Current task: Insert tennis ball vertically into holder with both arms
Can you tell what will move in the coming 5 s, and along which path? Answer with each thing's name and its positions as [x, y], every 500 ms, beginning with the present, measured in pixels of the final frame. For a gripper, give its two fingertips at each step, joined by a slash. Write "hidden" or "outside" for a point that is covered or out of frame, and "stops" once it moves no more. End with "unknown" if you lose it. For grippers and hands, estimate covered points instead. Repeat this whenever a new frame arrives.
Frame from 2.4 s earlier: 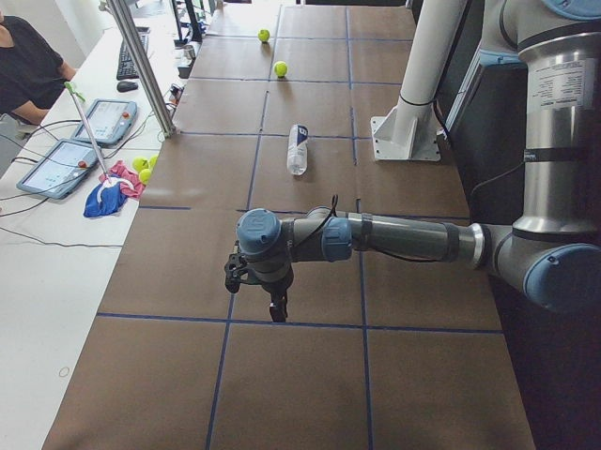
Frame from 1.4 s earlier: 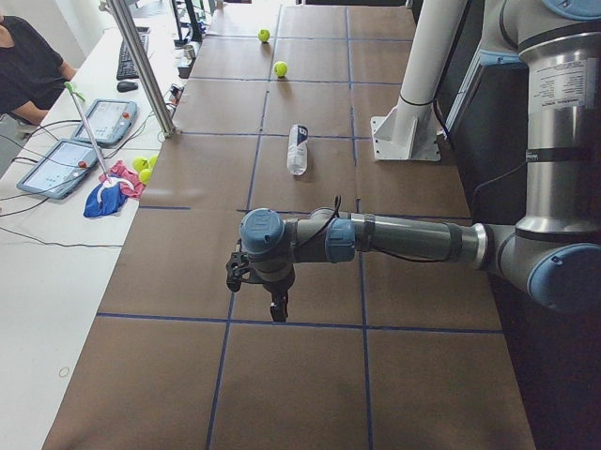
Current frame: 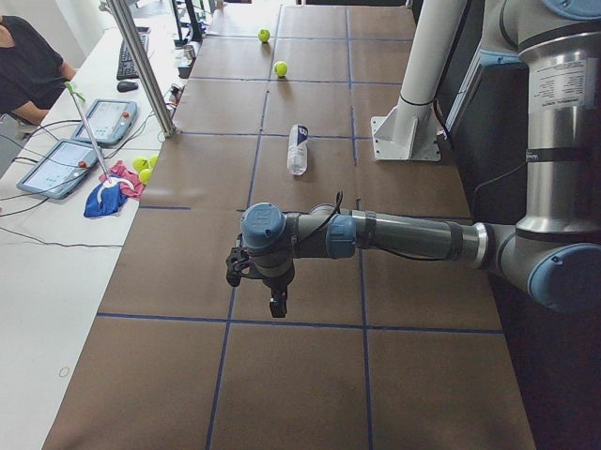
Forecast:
robot's left gripper: [284, 312]/[286, 279] [283, 311]/[286, 278] [279, 306]/[285, 274] [263, 270]/[277, 245] [245, 214]/[265, 195] [261, 164]/[283, 152] [277, 135]/[299, 130] [282, 126]/[303, 126] [283, 124]/[304, 125] [288, 127]/[309, 130] [288, 133]/[308, 136]
robot's right gripper: [300, 5]/outside [300, 6]/outside [300, 6]/outside [299, 8]/[298, 2] [299, 13]/[296, 6] [298, 15]/[294, 8] [298, 17]/[293, 11] stops

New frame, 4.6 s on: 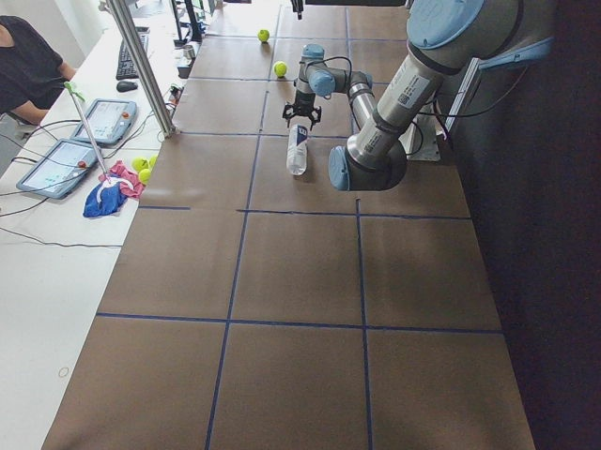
clear tennis ball can: [298, 150] [298, 150] [298, 150] [297, 148] [295, 140] [292, 132] [290, 123] [291, 108] [291, 92] [294, 98] [298, 108]
robot's left gripper: [289, 128]/[309, 130] [288, 134]/[308, 137] [288, 138]/[309, 140] [288, 140]/[308, 143] [286, 142]/[304, 145] [285, 131]/[300, 134] [276, 100]/[290, 100] [271, 76]/[284, 72] [277, 74]/[290, 69] [281, 85]/[294, 78] [284, 95]/[297, 88]
robot's right gripper: [300, 20]/[295, 13] [300, 20]/[295, 13] [300, 20]/[295, 13] [300, 20]/[295, 13] [300, 20]/[295, 14] [299, 20]/[294, 14] [291, 22]/[285, 15] [281, 31]/[275, 24] [275, 42]/[270, 35] [273, 54]/[268, 44] [277, 62]/[271, 53]

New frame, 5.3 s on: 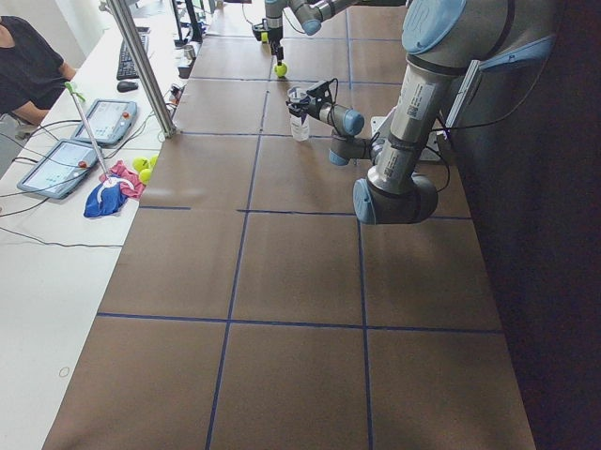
yellow tennis ball: [281, 68] [280, 67] [279, 65] [280, 62] [285, 57] [298, 73] [304, 91] [304, 108] [305, 125] [305, 133] [305, 133]
robot's right gripper: [279, 66]/[273, 56] [283, 74]/[277, 64] [282, 75]/[277, 68] [279, 65]/[275, 60] [291, 64]/[289, 62] [303, 81]/[300, 78] [303, 87]/[300, 84] [303, 87]/[300, 83] [291, 75]/[289, 71] [271, 50]/[271, 43] [262, 42]/[262, 29]

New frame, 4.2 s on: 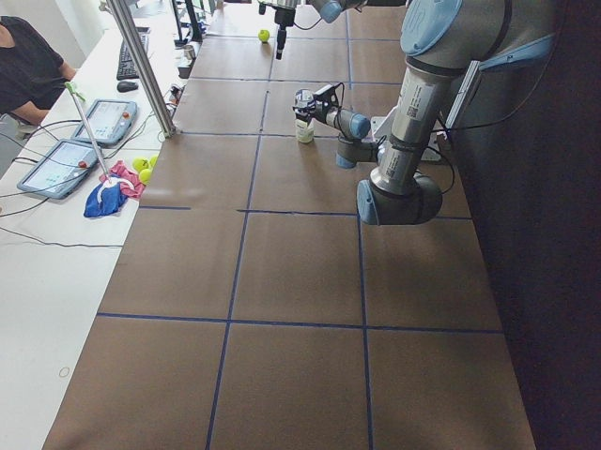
yellow tennis ball: [264, 36] [264, 36] [264, 36] [264, 36] [264, 36] [264, 36] [263, 36] [271, 39] [280, 43] [292, 63] [303, 84]
robot's right gripper: [280, 62]/[279, 57] [265, 43]/[265, 33] [260, 42]/[260, 29] [259, 39]/[257, 25] [262, 39]/[260, 25] [264, 41]/[262, 28] [263, 42]/[261, 32] [260, 38]/[258, 29] [275, 43]/[275, 40] [293, 73]/[296, 71] [301, 85]/[305, 84]

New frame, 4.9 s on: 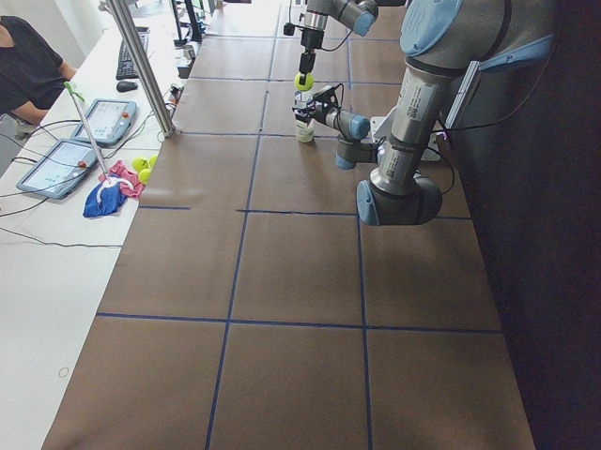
yellow tennis ball: [303, 82] [304, 96] [305, 110] [305, 120] stops
robot's left gripper: [293, 109]/[307, 100] [293, 109]/[307, 100] [293, 108]/[307, 99] [291, 103]/[307, 93] [293, 106]/[310, 94] [295, 93]/[313, 79] [289, 94]/[305, 78] [275, 112]/[289, 98] [242, 134]/[257, 124] [212, 182]/[227, 168] [225, 211]/[234, 193]
robot's right gripper: [301, 85]/[304, 83] [302, 86]/[305, 84] [300, 84]/[304, 82] [294, 80]/[299, 78] [286, 71]/[292, 70] [276, 58]/[283, 57] [265, 42]/[271, 39] [261, 38]/[265, 33] [253, 34]/[256, 27] [254, 27]/[256, 19] [255, 23]/[257, 16]

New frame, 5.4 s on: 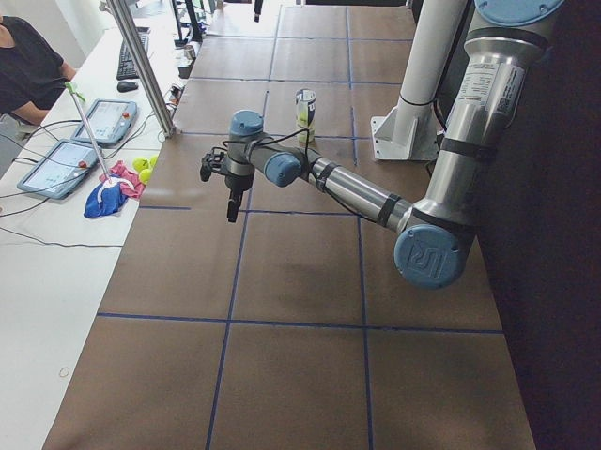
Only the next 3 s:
robot's left gripper: [232, 225]/[237, 203] [239, 258]/[244, 235] [241, 279]/[245, 251] [248, 307]/[249, 274] [241, 304]/[244, 271] [240, 309]/[244, 276] [239, 314]/[244, 281]
robot's right gripper: [256, 22]/[258, 15] [262, 19]/[263, 12] [277, 15]/[276, 7] [285, 14]/[285, 7] stops

